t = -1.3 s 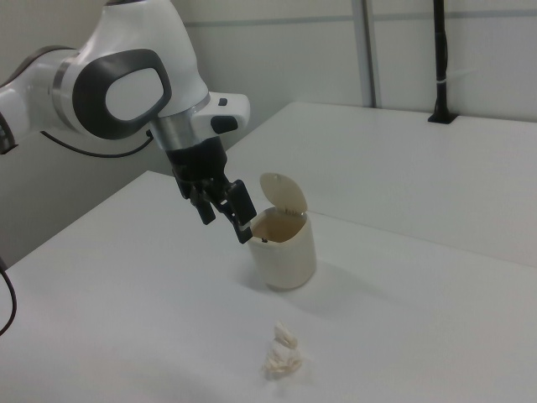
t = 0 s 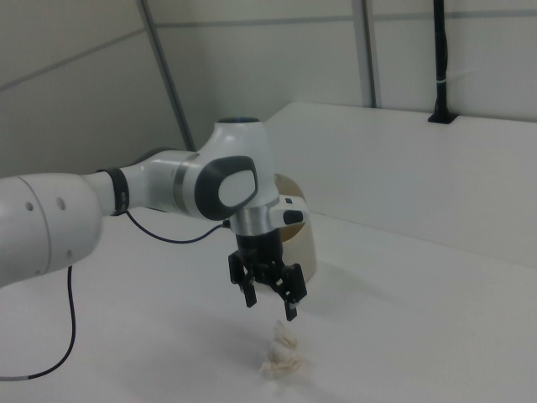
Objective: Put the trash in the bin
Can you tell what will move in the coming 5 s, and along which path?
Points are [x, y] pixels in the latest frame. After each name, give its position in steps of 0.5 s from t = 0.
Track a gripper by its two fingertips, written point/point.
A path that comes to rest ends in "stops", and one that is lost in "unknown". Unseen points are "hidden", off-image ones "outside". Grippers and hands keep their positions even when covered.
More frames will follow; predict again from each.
crumpled white tissue: [284, 353] [276, 353] [269, 353] [262, 353] [269, 296] [277, 239] hidden hidden hidden [278, 248] [278, 248]
gripper: [291, 317]/[254, 305] [287, 333]/[260, 327] [280, 335]/[274, 334] [279, 328]/[279, 328] [272, 247]/[272, 247] [280, 184]/[279, 184] [283, 195]/[274, 195] [283, 207]/[255, 206] [244, 222]/[206, 215] [232, 238]/[194, 224] [247, 245]/[209, 231]

